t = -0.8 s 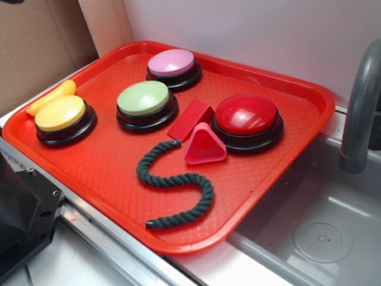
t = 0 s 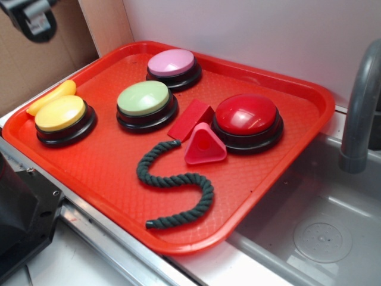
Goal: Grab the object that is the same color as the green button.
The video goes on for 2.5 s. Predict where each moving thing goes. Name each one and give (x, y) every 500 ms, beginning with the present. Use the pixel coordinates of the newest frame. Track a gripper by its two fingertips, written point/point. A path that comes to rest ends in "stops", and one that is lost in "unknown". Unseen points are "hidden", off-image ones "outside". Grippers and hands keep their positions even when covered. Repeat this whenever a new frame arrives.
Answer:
robot's right gripper: (37, 22)/(54, 40) (100, 63)/(104, 93) (159, 124)/(156, 161) (174, 159)/(172, 196) (179, 173)/(177, 201) (181, 180)/(181, 194)

